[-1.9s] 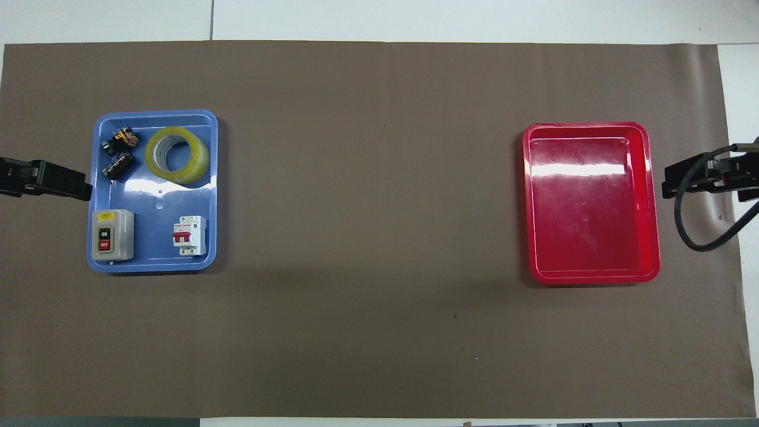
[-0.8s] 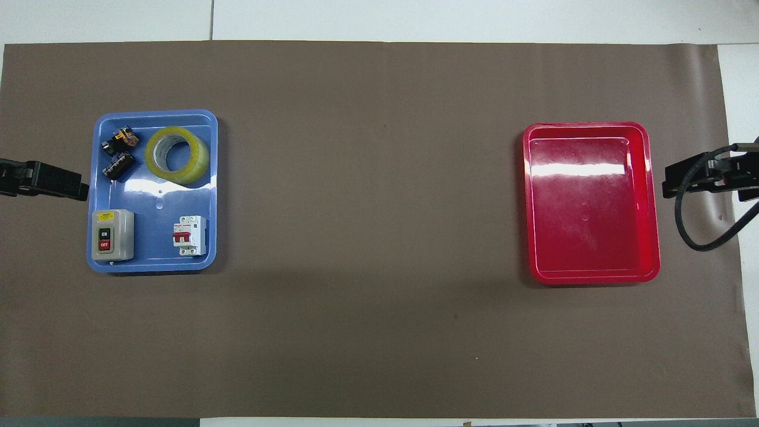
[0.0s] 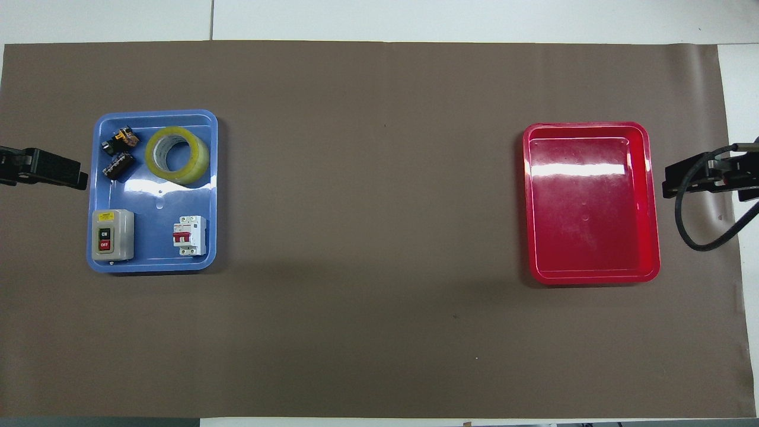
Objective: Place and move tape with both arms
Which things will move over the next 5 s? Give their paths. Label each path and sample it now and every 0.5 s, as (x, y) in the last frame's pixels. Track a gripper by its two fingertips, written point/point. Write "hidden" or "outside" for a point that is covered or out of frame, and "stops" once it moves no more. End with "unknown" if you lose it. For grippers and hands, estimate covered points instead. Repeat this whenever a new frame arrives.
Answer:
yellow tape roll: (178, 155) (178, 155) (178, 155) (178, 155) (178, 155) (178, 155) (176, 152) (172, 149) (200, 157) (307, 175) (369, 196)
robot's left gripper: (78, 180)/(12, 177) (92, 170)/(30, 167) (139, 136)/(87, 134) (157, 142)/(111, 142) (168, 154)/(126, 155) (170, 150)/(129, 153) (164, 153)/(145, 155) (146, 148)/(136, 149) (180, 153)/(168, 154) (296, 174)/(285, 176) (355, 197)/(345, 199)

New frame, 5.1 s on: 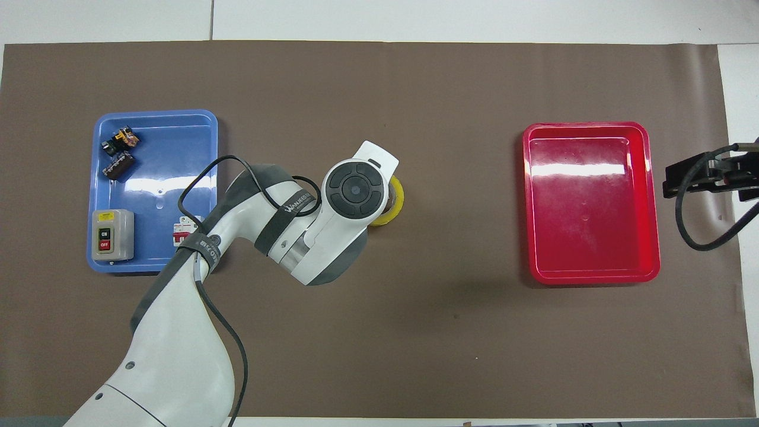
yellow tape roll: (376, 198) (375, 203) (375, 203) (375, 203) (375, 203) (375, 203) (375, 203) (375, 203) (374, 212) (398, 193) (488, 178)
robot's left gripper: (357, 198)/(347, 201) (357, 204)/(348, 206) (361, 190)/(328, 199) (295, 149)/(246, 163) (198, 164)/(143, 171) (139, 173)/(78, 177) (107, 175)/(43, 180) (99, 178)/(36, 180) (95, 178)/(32, 178) stops
robot's right gripper: (741, 193)/(669, 190) (740, 193)/(669, 190) (740, 193)/(669, 190) (689, 187)/(622, 189) (516, 178)/(461, 190) (427, 187)/(381, 197) (408, 196)/(369, 205) (408, 204)/(377, 211) (397, 208)/(389, 211) (415, 190)/(404, 192) (517, 169)/(506, 171)

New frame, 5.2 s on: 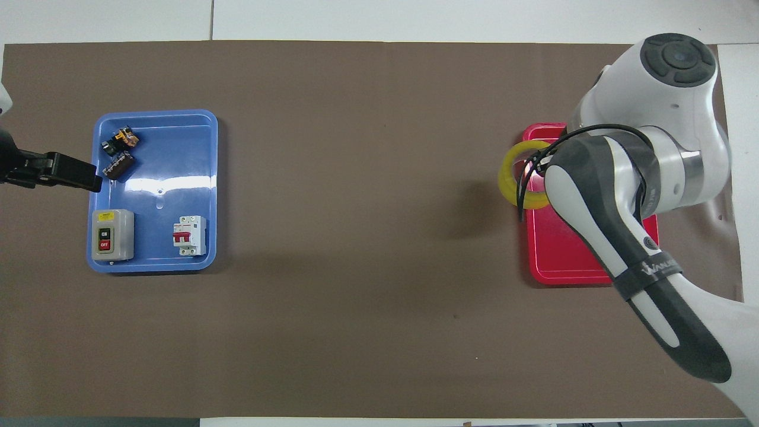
yellow tape roll: (534, 174) (586, 191) (588, 204) stops
robot's right gripper: (556, 169)/(546, 172) (606, 182)/(597, 186) (608, 193)/(599, 197) (610, 194)/(600, 199) (632, 178)/(593, 193) (636, 166)/(587, 167) (713, 160)/(648, 155) (748, 176)/(678, 167) (750, 191)/(679, 180) (733, 198)/(665, 187) (741, 200)/(669, 190)

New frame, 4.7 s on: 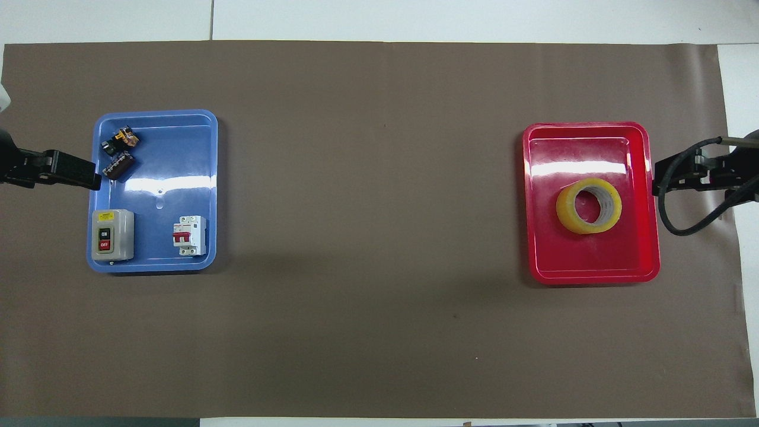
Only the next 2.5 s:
robot's right gripper: (727, 198)/(658, 188) (746, 199)/(673, 189) (748, 192)/(674, 187) (745, 189)/(671, 185) stops

